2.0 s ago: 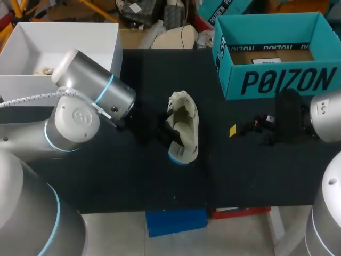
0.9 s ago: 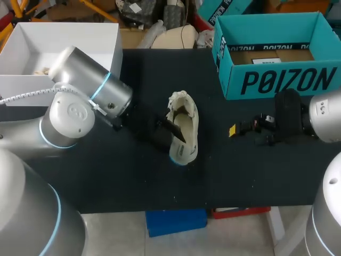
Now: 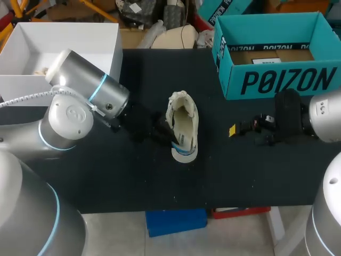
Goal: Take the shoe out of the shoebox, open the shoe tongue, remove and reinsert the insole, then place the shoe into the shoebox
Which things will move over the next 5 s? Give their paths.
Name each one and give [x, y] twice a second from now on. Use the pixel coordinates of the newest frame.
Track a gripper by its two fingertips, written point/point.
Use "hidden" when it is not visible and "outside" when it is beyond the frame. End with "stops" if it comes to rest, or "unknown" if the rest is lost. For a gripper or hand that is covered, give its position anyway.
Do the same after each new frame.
robot's left gripper: [179, 145]/[177, 146] [182, 139]/[181, 141] [180, 145]/[179, 146] [192, 126]/[175, 138] [185, 128]/[174, 132] [181, 142]/[180, 142] [182, 147]/[182, 147] [190, 127]/[190, 127] [177, 86]/[177, 86] [184, 90]/[184, 90] [182, 112]/[182, 112]

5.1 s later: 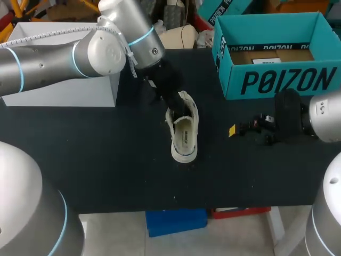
white canvas shoe: [183, 127] [183, 127] [183, 127] [183, 127] [183, 127] [183, 127] [183, 127] [183, 127] [184, 126] [189, 104] [185, 50]
white insole with blue edge: [183, 127] [183, 127] [183, 127] [183, 127] [183, 127] [183, 127] [183, 127] [184, 127] [184, 127] [189, 106] [187, 52]
robot's left gripper: [183, 114]/[183, 114] [186, 108]/[185, 108] [178, 97]/[164, 103] [185, 100]/[160, 110] [186, 100]/[160, 110] [180, 102]/[162, 108] [175, 115]/[152, 117] [176, 124]/[158, 125] [174, 126]/[172, 126] [179, 104]/[178, 104] [173, 48]/[172, 48]

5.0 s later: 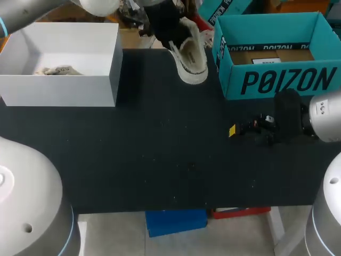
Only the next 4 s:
white canvas shoe: [185, 50] [131, 23] [70, 25] [63, 27] [56, 29] [57, 40] [67, 53] [70, 57] [72, 61]
white insole with blue edge: [187, 52] [133, 24] [72, 27] hidden hidden hidden hidden hidden hidden
robot's left gripper: [173, 48]/[172, 48] [116, 27]/[116, 28] [63, 33]/[63, 34] [62, 35]/[61, 36] [55, 38]/[55, 39] [58, 49]/[58, 49] [67, 60]/[67, 60] [74, 61]/[73, 67] [73, 38]/[71, 56]

